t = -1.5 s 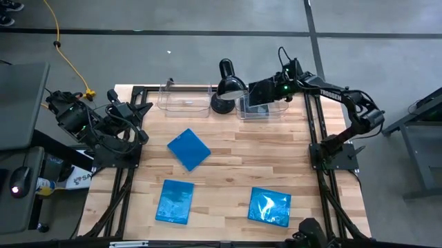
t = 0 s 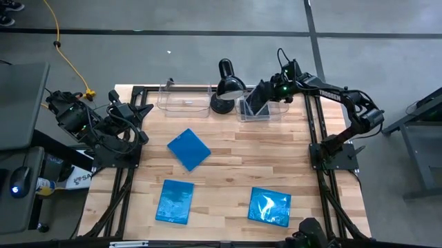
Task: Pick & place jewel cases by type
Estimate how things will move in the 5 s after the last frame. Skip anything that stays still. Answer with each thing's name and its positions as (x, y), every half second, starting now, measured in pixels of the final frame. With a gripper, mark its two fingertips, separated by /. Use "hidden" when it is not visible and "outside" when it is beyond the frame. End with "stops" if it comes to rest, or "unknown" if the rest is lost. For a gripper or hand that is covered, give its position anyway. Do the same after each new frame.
robot's left gripper: (153, 105)/(153, 105) (153, 105)/(153, 105) (154, 108)/(154, 108) (155, 109)/(155, 109) (156, 111)/(156, 111) (154, 109)/(154, 109) (152, 120)/(152, 120) (154, 134)/(154, 134) (155, 138)/(155, 138) (165, 150)/(165, 150) (174, 144)/(174, 144)
robot's right gripper: (260, 98)/(262, 99) (260, 98)/(262, 99) (261, 95)/(265, 97) (259, 98)/(262, 99) (267, 96)/(271, 94) (266, 87)/(270, 84) (272, 106)/(278, 102) (240, 136)/(244, 134) (222, 145)/(226, 143) (218, 148)/(222, 146) (218, 153)/(222, 150)

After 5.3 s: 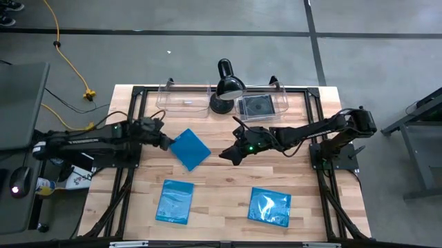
blue wrapped case: (189, 149) (189, 149) (189, 149) (190, 149) (191, 149) (197, 153) (198, 152) (199, 149) (201, 154) (205, 161) (206, 163)
robot's left gripper: (175, 142)/(175, 142) (176, 143)/(178, 145) (180, 139)/(184, 143) (169, 135)/(174, 141) (170, 141)/(174, 146) (176, 148)/(179, 153) (183, 154)/(184, 160) (182, 146)/(185, 153) (185, 156)/(187, 162) (191, 165)/(193, 171) (197, 168)/(199, 174)
robot's right gripper: (219, 156)/(222, 153) (223, 159)/(227, 155) (223, 154)/(227, 150) (224, 150)/(228, 147) (223, 149)/(228, 147) (233, 158)/(239, 156) (226, 169)/(232, 169) (220, 168)/(226, 168) (220, 157)/(226, 157) (222, 164)/(229, 164) (221, 160)/(227, 160)

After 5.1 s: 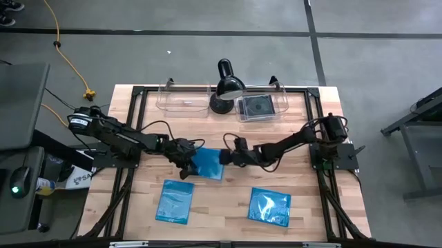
robot's left gripper: (197, 168)/(199, 174) (197, 168)/(199, 174) (198, 165)/(200, 171) (186, 152)/(189, 158) (176, 159)/(178, 160) (179, 168)/(181, 169) (179, 168)/(181, 170) (179, 166)/(181, 168) stops
robot's right gripper: (219, 158)/(224, 158) (214, 158)/(219, 158) (220, 164)/(226, 163) (221, 165)/(227, 164) (222, 168)/(228, 166) (221, 168)/(226, 165) (221, 157)/(227, 156) (221, 158)/(227, 158) (221, 162)/(227, 162) (221, 160)/(227, 160) (216, 158)/(222, 157)

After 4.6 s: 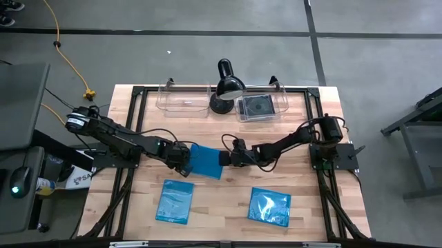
robot's left gripper: (183, 165)/(185, 167) (182, 165)/(185, 167) (182, 166)/(184, 167) (182, 165)/(184, 167) (183, 165)/(185, 167) (187, 165)/(190, 166) (189, 164)/(191, 165) (188, 163)/(190, 165) (184, 157)/(186, 159) (178, 146)/(180, 147) (174, 137)/(177, 138)
robot's right gripper: (219, 160)/(225, 160) (215, 156)/(221, 156) (213, 158)/(219, 158) (213, 162)/(219, 161) (208, 159)/(212, 157) (210, 157)/(214, 155) (212, 158)/(217, 156) (215, 158)/(216, 157) (215, 159)/(216, 158) (212, 160)/(213, 160) (211, 155)/(211, 154)

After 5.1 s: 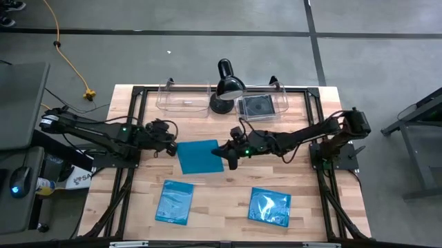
blue wrapped case: (200, 156) (199, 152) (201, 142) (209, 118) (203, 116) (195, 115) (188, 118) (182, 125) (182, 124) (182, 120) (181, 118)
robot's left gripper: (175, 135)/(177, 137) (171, 129)/(173, 131) (169, 127)/(171, 129) (169, 127)/(170, 129) (169, 129)/(171, 131) (171, 125)/(172, 128) (157, 125)/(156, 129) (155, 120)/(155, 124) (155, 121)/(154, 128) (158, 118)/(155, 133) (163, 116)/(161, 131)
robot's right gripper: (211, 152)/(212, 152) (214, 149)/(214, 148) (216, 140)/(216, 140) (234, 119)/(234, 118) (236, 111)/(235, 110) (214, 114)/(214, 113) (214, 113)/(214, 112) (202, 122)/(202, 121) (202, 122)/(202, 121) (202, 119)/(202, 118) (199, 119)/(199, 118)

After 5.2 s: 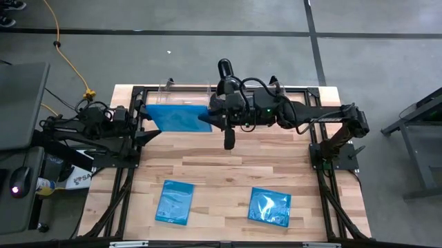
blue wrapped case: (180, 118) (180, 118) (180, 118) (180, 119) (180, 119) (181, 120) (180, 117) (176, 100) (158, 77) (134, 56) (115, 33)
robot's left gripper: (163, 117)/(161, 132) (164, 120)/(162, 132) (168, 126)/(167, 132) (167, 128)/(167, 130) (167, 128)/(167, 130) (168, 130)/(168, 131) (168, 128)/(168, 130) (165, 114)/(165, 116) (150, 97)/(151, 99) (129, 79)/(130, 80) (108, 59)/(109, 60)
robot's right gripper: (199, 116)/(199, 115) (199, 116)/(199, 115) (199, 116)/(199, 115) (200, 116)/(200, 115) (200, 117)/(200, 115) (202, 114)/(202, 109) (220, 105)/(220, 94) (239, 106)/(240, 96) (243, 109)/(244, 100) stops

